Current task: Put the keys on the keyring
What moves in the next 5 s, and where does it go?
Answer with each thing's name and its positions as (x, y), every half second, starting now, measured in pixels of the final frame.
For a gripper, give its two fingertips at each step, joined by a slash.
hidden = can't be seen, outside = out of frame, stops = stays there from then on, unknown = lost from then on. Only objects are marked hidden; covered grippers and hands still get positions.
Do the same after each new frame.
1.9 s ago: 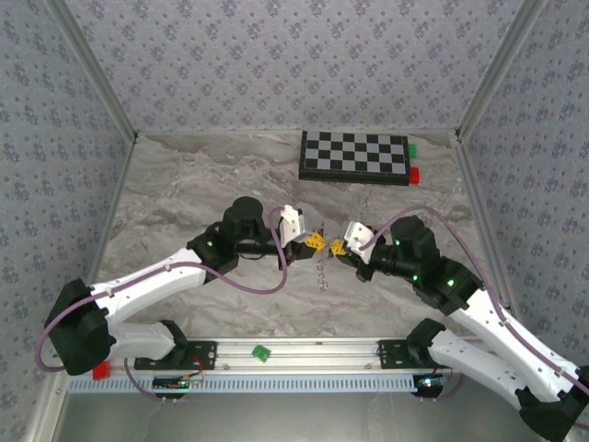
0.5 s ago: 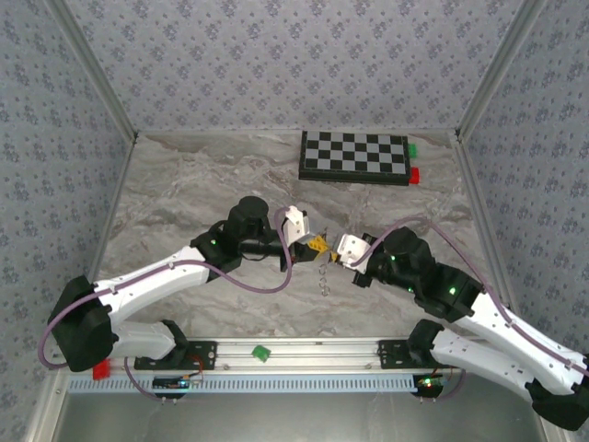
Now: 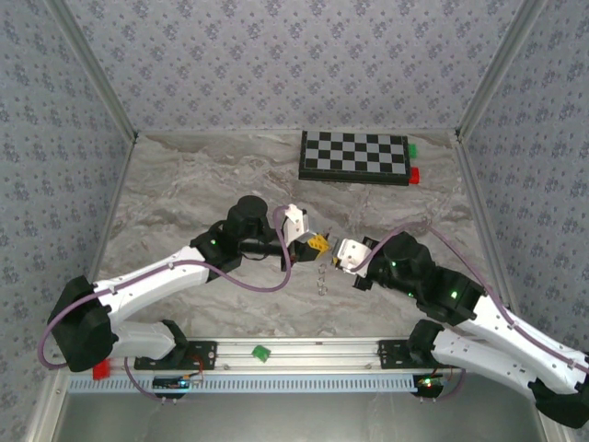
metal keyring holder with small rings: (324, 261) (325, 256) (323, 242) (318, 239) (315, 234) (315, 234) (315, 235) (317, 235) (317, 238) (315, 243) (315, 243)
key with black head: (332, 256) (331, 251) (327, 239) (325, 234) (321, 229) (320, 230) (320, 231) (319, 230) (320, 231) (321, 236) (321, 239)
robot's left gripper: (328, 246)/(328, 246) (328, 241)/(328, 241) (323, 228)/(323, 228) (318, 222)/(318, 222) (315, 218)/(315, 218) (315, 218)/(315, 218) (315, 219)/(315, 219) (310, 212)/(313, 220) (304, 211)/(308, 219) (307, 215)/(311, 222) (311, 219)/(314, 226)
robot's right gripper: (334, 253)/(334, 253) (332, 261)/(339, 245) (329, 254)/(339, 240) (334, 222)/(345, 213) (323, 221)/(328, 214) (320, 222)/(322, 217) (318, 222)/(318, 221) (321, 224)/(321, 224) (320, 226)/(320, 226) stops

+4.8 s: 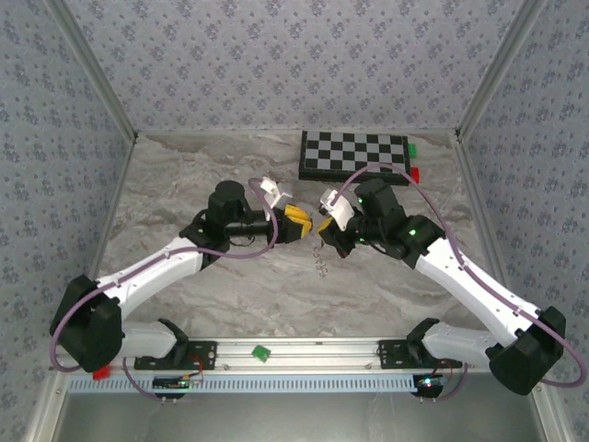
key with black head: (321, 239) (321, 237) (322, 237) (321, 236) (321, 233) (319, 231) (320, 226) (326, 215) (321, 221) (320, 229) (318, 232)
robot's left gripper: (307, 217)/(311, 224) (312, 220)/(315, 227) (315, 227)/(316, 229) (315, 227)/(315, 227) (313, 223)/(313, 223) (312, 221)/(312, 221) (312, 217)/(312, 217) stops
robot's right gripper: (319, 231)/(319, 231) (320, 228)/(320, 228) (319, 229)/(319, 229) (319, 231)/(324, 224) (322, 228)/(326, 223) (321, 226)/(321, 226) (316, 228)/(316, 228) (324, 228)/(329, 221) (325, 217)/(328, 212) (319, 219)/(322, 215) (318, 218)/(318, 218)

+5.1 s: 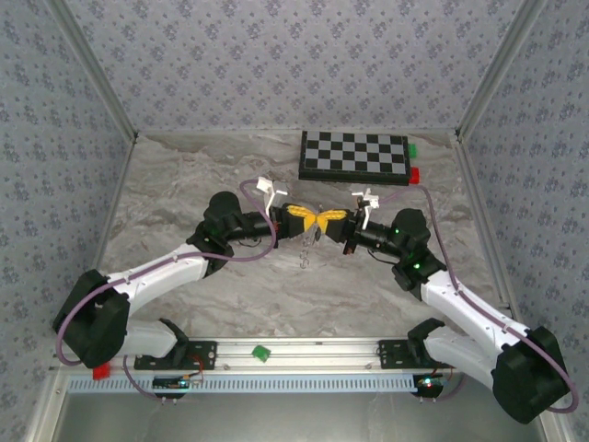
metal keyring holder with small rings: (311, 234) (317, 233) (314, 236) (310, 238) (311, 240) (314, 235) (314, 223) (314, 219) (315, 217) (314, 218) (308, 219)
key with black head: (318, 232) (322, 229) (320, 231) (317, 239) (317, 240) (318, 232) (320, 218) (320, 212) (319, 212) (317, 216) (310, 221)
robot's left gripper: (315, 215)/(315, 215) (311, 214)/(313, 220) (308, 217)/(310, 223) (310, 217)/(312, 224) (312, 222)/(313, 224) (312, 218)/(313, 218) (312, 206)/(312, 206) (311, 197)/(311, 197) stops
robot's right gripper: (318, 218)/(318, 218) (323, 216)/(323, 216) (319, 218)/(319, 218) (317, 223)/(317, 223) (317, 223)/(317, 223) (320, 224)/(323, 216) (325, 218)/(329, 212) (327, 206)/(330, 199) (320, 203)/(322, 199) (317, 206)/(319, 203) (312, 212)/(314, 208)

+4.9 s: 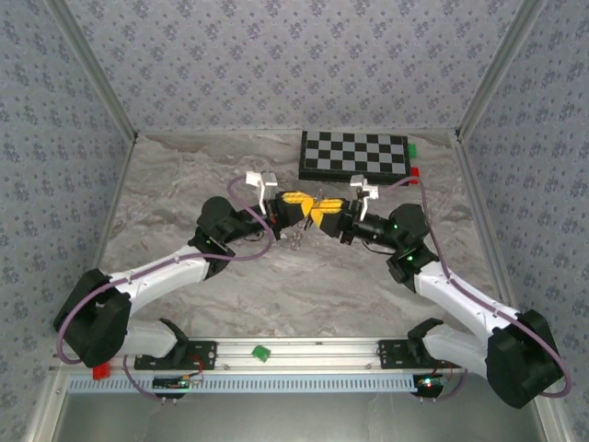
metal keyring holder with small rings: (306, 219) (312, 220) (313, 220) (312, 219) (312, 219) (314, 219) (313, 223) (309, 236) (314, 243) (314, 245) (309, 247)
key with black head: (309, 222) (315, 217) (316, 216) (317, 217) (318, 217) (319, 217) (317, 220) (313, 232) (317, 239) stops
robot's left gripper: (312, 198)/(312, 198) (312, 199)/(312, 199) (312, 199)/(312, 199) (312, 199)/(312, 199) (312, 199)/(312, 199) (307, 196)/(311, 202) (293, 200)/(297, 206) (292, 212)/(296, 219) (297, 223)/(300, 230) (301, 229)/(304, 236) (305, 232)/(306, 237)
robot's right gripper: (312, 211)/(314, 207) (317, 211)/(320, 206) (316, 209)/(318, 205) (316, 206)/(317, 204) (315, 205)/(316, 204) (316, 204)/(316, 204) (317, 205)/(317, 205) (307, 222)/(307, 222) (313, 234)/(313, 234) stops

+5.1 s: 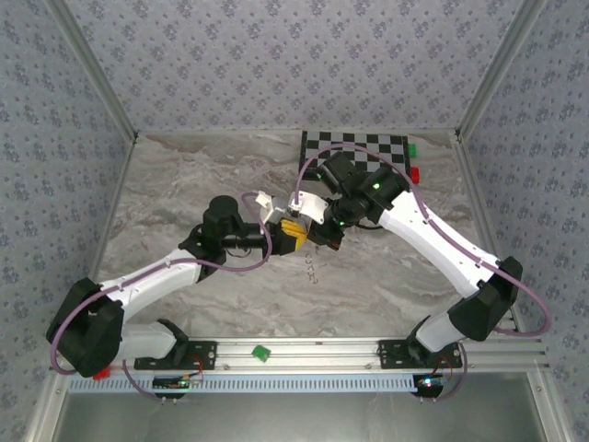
robot's left gripper: (305, 233)/(306, 237) (306, 234)/(307, 237) (306, 233)/(307, 236) (308, 236)/(308, 236) (307, 232)/(307, 232) (306, 232)/(306, 232) (307, 230)/(308, 233) (308, 233)/(308, 233) (306, 229)/(306, 229) (305, 227)/(305, 227) (306, 223)/(306, 223)
robot's right gripper: (310, 237)/(310, 237) (311, 237)/(311, 237) (310, 237)/(310, 237) (312, 238)/(312, 238) (310, 238)/(312, 233) (312, 234)/(312, 234) (312, 234)/(312, 234) (312, 235)/(312, 235) (319, 244)/(323, 234) (316, 236)/(321, 227) (313, 239)/(317, 232)

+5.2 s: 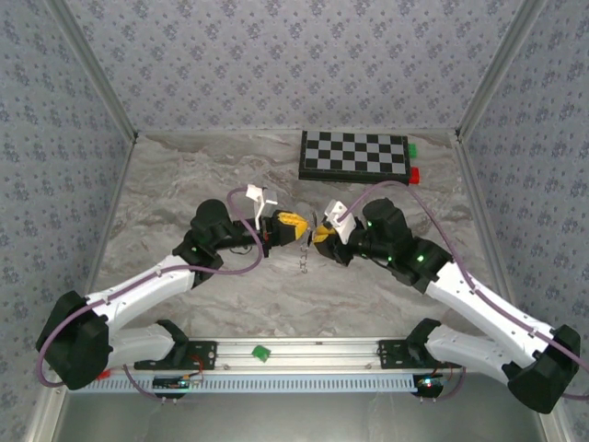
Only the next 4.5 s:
robot's right gripper: (313, 238)/(317, 232) (323, 223)/(328, 217) (315, 220)/(317, 215) (312, 223)/(314, 219) (310, 224)/(310, 223) (311, 224)/(311, 224) (320, 219)/(320, 219) (324, 218)/(324, 218) (319, 229)/(319, 229) (317, 234)/(317, 234)

